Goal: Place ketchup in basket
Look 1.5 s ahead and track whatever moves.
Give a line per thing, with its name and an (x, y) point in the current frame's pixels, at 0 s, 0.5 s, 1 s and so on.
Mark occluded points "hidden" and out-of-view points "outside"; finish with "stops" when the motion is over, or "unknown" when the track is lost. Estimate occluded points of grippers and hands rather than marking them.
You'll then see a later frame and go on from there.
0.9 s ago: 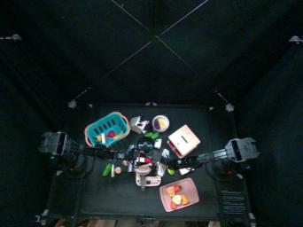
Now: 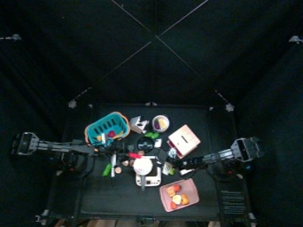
red ketchup bottle: (134, 155) (119, 137) (114, 129) (113, 129)
robot's left gripper: (126, 152) (114, 135) (113, 129) (114, 128)

